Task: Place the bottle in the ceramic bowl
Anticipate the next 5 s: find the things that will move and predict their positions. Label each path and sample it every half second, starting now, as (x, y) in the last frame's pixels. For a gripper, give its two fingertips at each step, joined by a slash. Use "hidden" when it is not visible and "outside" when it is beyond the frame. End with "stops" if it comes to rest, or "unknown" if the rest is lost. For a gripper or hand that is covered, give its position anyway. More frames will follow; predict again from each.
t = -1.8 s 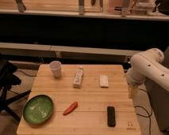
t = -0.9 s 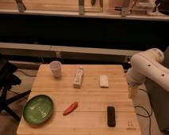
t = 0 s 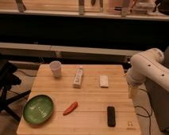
robot's right gripper: (131, 97)/(126, 78) (121, 91)/(116, 73) (116, 87)/(111, 70) (111, 84)/(105, 67) (106, 82)/(99, 66) (105, 81)/(97, 65) (103, 80)/(95, 64) (102, 79)/(93, 64) (100, 79)/(92, 64) (99, 79)/(91, 64) (98, 79)/(90, 65)

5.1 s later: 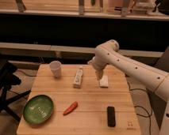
robot's right gripper: (98, 79)/(90, 65) (97, 80)/(88, 66) (96, 80)/(86, 66) (95, 80)/(84, 67) (93, 80)/(82, 68) (92, 79)/(80, 69) (90, 80)/(78, 70) (89, 81)/(76, 72) (88, 83)/(76, 74) (88, 84)/(75, 75) (87, 85)/(74, 77)

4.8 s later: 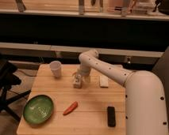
small white bottle: (78, 78) (78, 78) (78, 78) (80, 79) (79, 79) (77, 79) (74, 81) (70, 84) (66, 88) (64, 91) (60, 94)
robot's right gripper: (87, 84)/(74, 76) (87, 85)/(74, 77) (87, 86)/(74, 78) (83, 86)/(76, 81) (80, 84)/(78, 83) (77, 83)/(76, 82) (74, 85)/(73, 84) (70, 89)/(69, 88) (67, 92)/(65, 92) (65, 94)/(63, 94) (61, 98)/(59, 98)

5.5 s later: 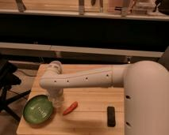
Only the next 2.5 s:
small white bottle: (57, 97) (55, 99) (54, 100) (53, 101) (53, 102) (52, 102)
robot's right gripper: (58, 100)/(56, 101) (56, 102)/(54, 102) (55, 103)/(53, 104) (54, 104)/(52, 105) (54, 105)/(52, 106) (54, 105)/(50, 107)

